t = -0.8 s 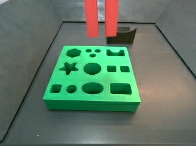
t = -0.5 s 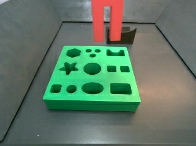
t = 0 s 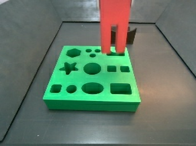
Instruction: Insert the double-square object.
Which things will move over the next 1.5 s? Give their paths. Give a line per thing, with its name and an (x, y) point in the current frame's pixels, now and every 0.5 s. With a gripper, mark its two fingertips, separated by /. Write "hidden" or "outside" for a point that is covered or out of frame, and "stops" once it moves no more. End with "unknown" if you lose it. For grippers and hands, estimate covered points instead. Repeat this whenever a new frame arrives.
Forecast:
red double-square peg: (115, 20) (122, 34) (123, 39) (123, 41)
robot gripper: (99, 11)/(131, 9) (106, 30)/(138, 28) (107, 35)/(139, 32) (107, 37)/(138, 35)

